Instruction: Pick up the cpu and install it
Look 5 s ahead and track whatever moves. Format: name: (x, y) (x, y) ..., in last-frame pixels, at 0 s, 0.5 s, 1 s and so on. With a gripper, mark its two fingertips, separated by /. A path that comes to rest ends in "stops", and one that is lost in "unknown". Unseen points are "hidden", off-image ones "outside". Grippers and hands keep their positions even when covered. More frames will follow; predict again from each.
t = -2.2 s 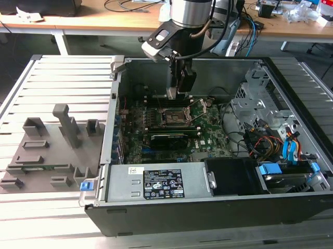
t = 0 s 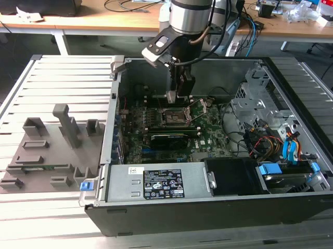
silver CPU chip: (175, 96) (175, 97) (175, 98) (175, 99) (175, 100) (175, 101) (174, 101) (174, 101) (174, 103) (174, 105) (175, 107)
gripper: (177, 109)/(174, 97) (177, 110)/(174, 98) (177, 110)/(174, 99) (177, 111)/(173, 100) (177, 113)/(173, 102) (176, 111)/(173, 99) (176, 112)/(173, 100) (176, 113)/(173, 101) (175, 115)/(172, 103) (175, 117)/(172, 105) (175, 118)/(172, 106)

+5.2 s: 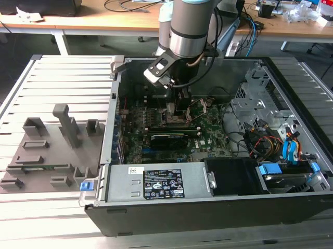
silver CPU chip: (175, 108) (175, 110) (175, 112) (175, 113) stops
gripper: (176, 120)/(173, 108) (177, 122)/(174, 111) (176, 124)/(174, 113) (176, 126)/(173, 115) (175, 127)/(173, 116) (174, 127)/(172, 117) (174, 128)/(172, 117) (175, 128)/(172, 116) (175, 129)/(172, 116) (175, 129)/(172, 116) (175, 126)/(173, 113)

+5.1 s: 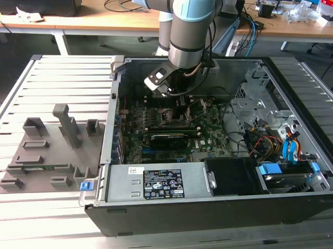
metal CPU socket cover frame: (197, 110) (197, 110) (197, 110) (197, 110) (197, 110) (197, 110) (197, 110) (196, 110) (191, 108) (183, 111) (175, 116)
gripper: (175, 124)/(173, 112) (175, 111)/(174, 108) (176, 101)/(176, 101) (176, 100)/(176, 100) (177, 100)/(177, 100) (194, 101)/(194, 101) (208, 104)/(208, 104) (211, 108)/(211, 108) (206, 111)/(206, 111) (195, 111)/(195, 111) (183, 110)/(183, 110)

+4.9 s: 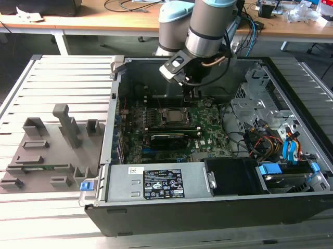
gripper: (185, 111)/(185, 110) (177, 112)/(177, 112) (167, 117)/(167, 117) (166, 119)/(166, 119) (169, 119)/(169, 119) (172, 110)/(172, 110) stops

